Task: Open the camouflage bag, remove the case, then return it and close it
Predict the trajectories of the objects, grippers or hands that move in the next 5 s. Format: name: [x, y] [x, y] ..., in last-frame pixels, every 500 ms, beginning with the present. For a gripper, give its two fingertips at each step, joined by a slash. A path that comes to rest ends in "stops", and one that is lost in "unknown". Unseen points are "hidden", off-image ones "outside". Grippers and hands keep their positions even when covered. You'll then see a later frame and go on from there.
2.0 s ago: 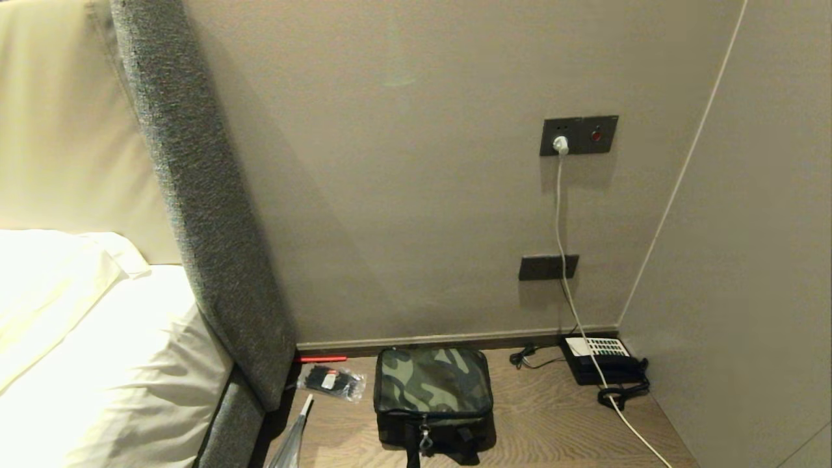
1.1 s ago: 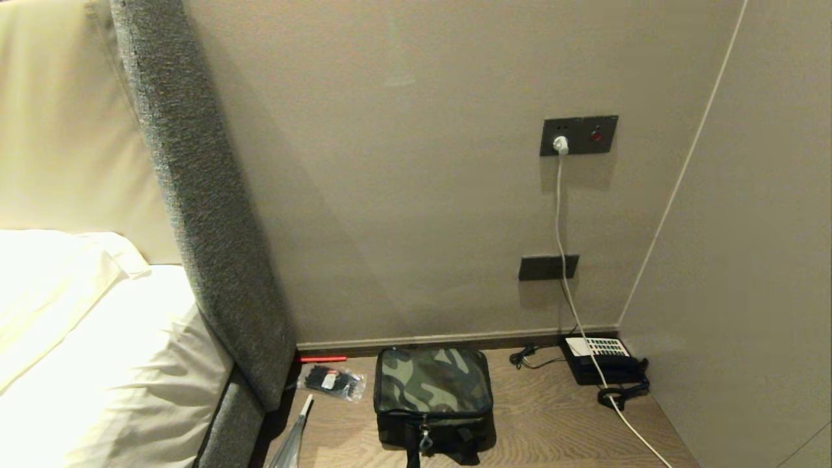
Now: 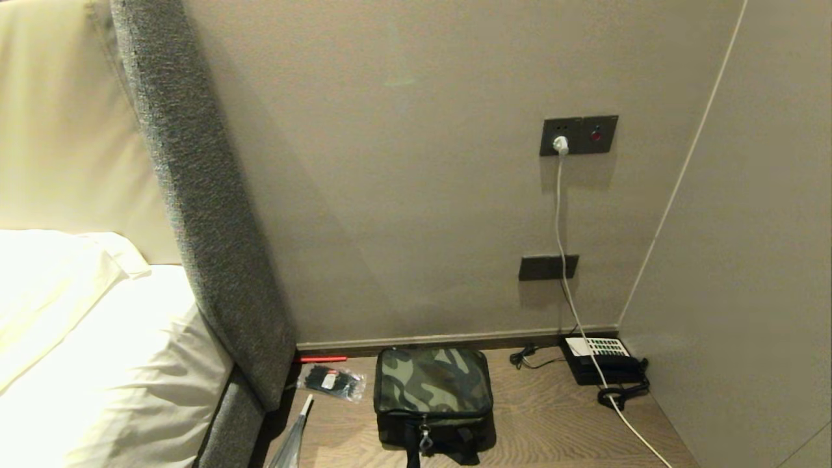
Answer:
camouflage bag: [434, 398] [434, 389] [433, 370] [433, 352] [432, 333] [432, 315] [432, 298] [433, 282] [433, 266] [428, 269] [422, 274]

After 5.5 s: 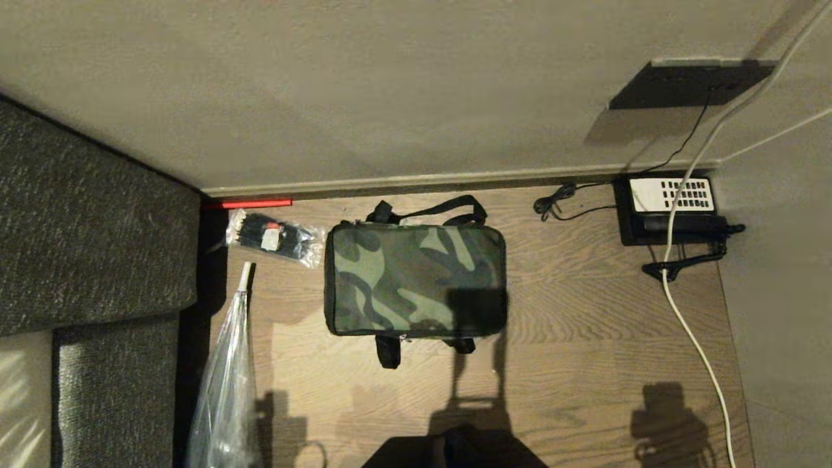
camouflage bag: [416, 279] [407, 286] [412, 283] [443, 283] stops
robot's right gripper: outside outside outside outside outside outside outside [791, 378]/[793, 378] [590, 378]/[591, 377] [491, 404]/[493, 404] [413, 394]/[427, 383]

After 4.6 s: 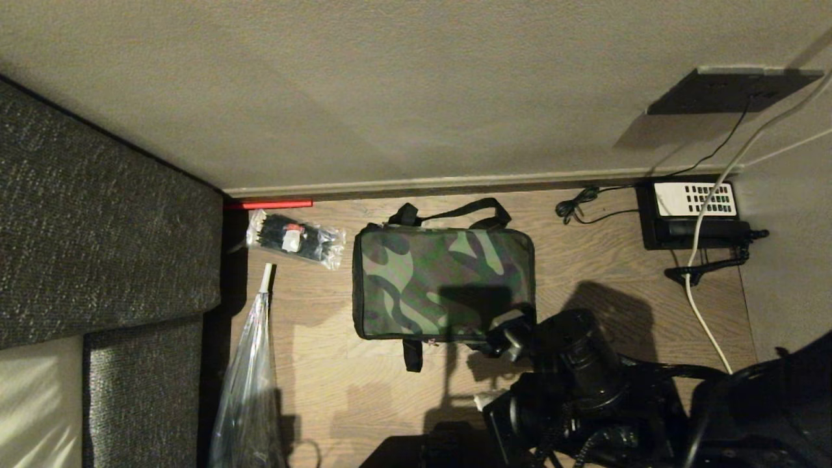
robot's right gripper: [473, 404]/[474, 403] [402, 396]/[424, 380] [395, 383]/[436, 360] [400, 373]/[446, 350] [415, 358]/[464, 339] [415, 361]/[466, 348] [391, 360]/[444, 353] [398, 346]/[450, 342] [402, 339]/[454, 337] [424, 335]/[447, 335] [437, 340]/[437, 340]

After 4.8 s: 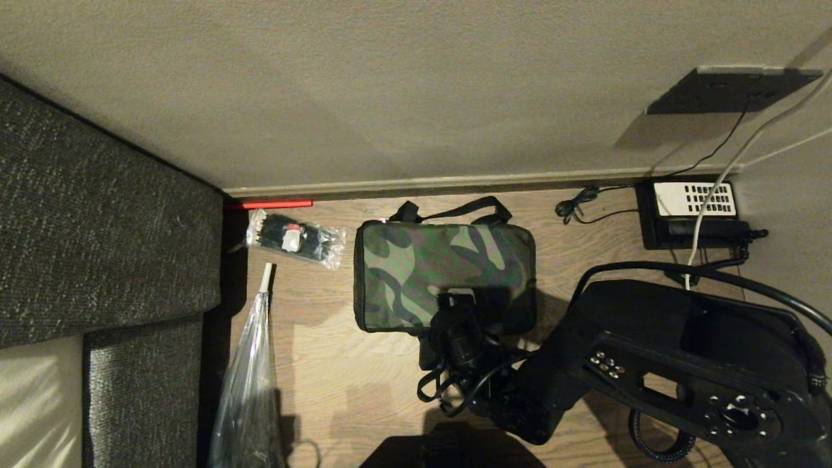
robot's right gripper: [435, 338]/[435, 338] [445, 352]/[446, 352] [440, 357]/[441, 357] [429, 371]/[431, 371] [440, 363]/[442, 362] [430, 353]/[431, 353] [429, 359]/[430, 358] [406, 347]/[407, 347] [390, 368]/[391, 367] [413, 380]/[436, 371] [410, 377]/[452, 363]

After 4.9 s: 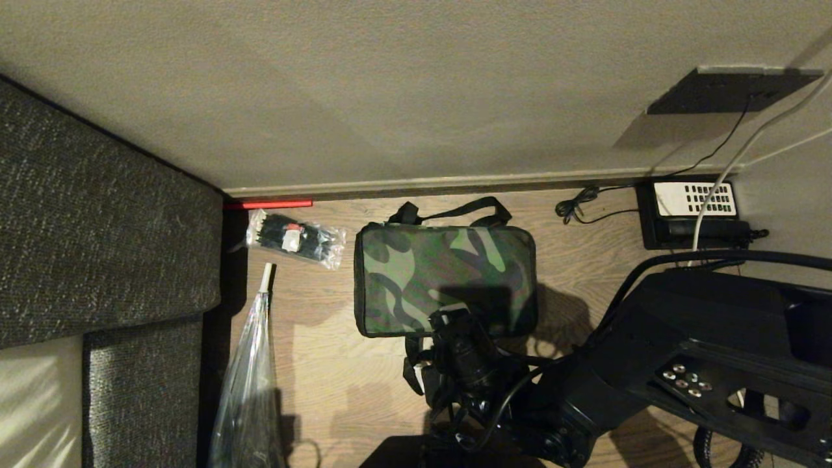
robot's right gripper: [411, 377]/[452, 364] [396, 355]/[443, 343] [410, 352]/[459, 340] [422, 350]/[471, 338] [416, 340]/[465, 331] [399, 335]/[449, 325] [417, 335]/[440, 330] [434, 338]/[435, 337] [451, 349]/[452, 349] [477, 345]/[478, 344] [517, 339]/[518, 339]

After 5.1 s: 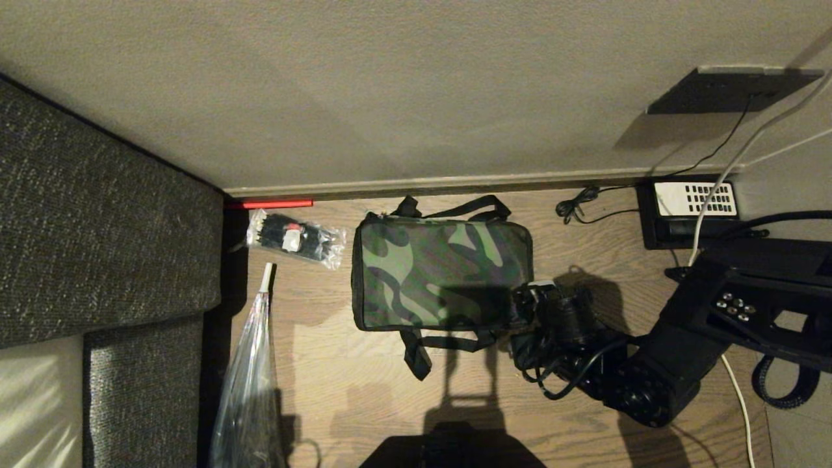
robot's right gripper: [522, 340]/[524, 339] [541, 334]/[542, 334] [546, 327]/[547, 326] [552, 328]/[553, 328] [552, 325]/[553, 325] [554, 318]/[555, 318] [547, 301]/[548, 301] [540, 283]/[541, 283] [537, 264]/[538, 264] [533, 247]/[534, 246] [529, 232]/[530, 231]

